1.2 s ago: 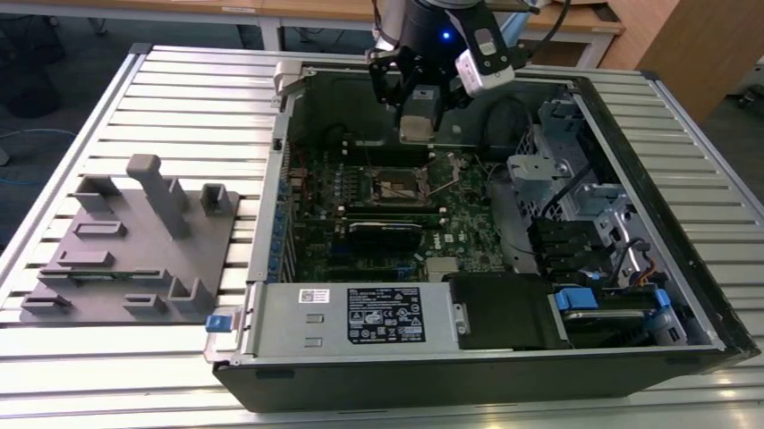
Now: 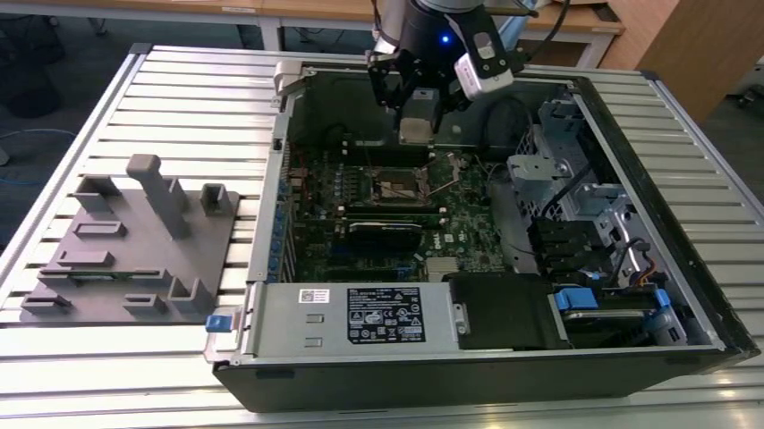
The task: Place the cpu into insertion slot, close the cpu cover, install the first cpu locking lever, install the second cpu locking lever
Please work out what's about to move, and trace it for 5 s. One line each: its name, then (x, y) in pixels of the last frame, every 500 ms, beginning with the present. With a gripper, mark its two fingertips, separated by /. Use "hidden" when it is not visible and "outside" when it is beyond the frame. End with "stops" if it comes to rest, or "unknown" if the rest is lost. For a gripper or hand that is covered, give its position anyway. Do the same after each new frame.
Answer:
silver CPU chip: (415, 131) (415, 133) (415, 135) (414, 139) (414, 141) (413, 143) stops
gripper: (430, 139)/(398, 138) (429, 141)/(398, 139) (429, 143)/(397, 142) (428, 146)/(397, 145) (428, 148)/(397, 147) (427, 150)/(397, 149) stops

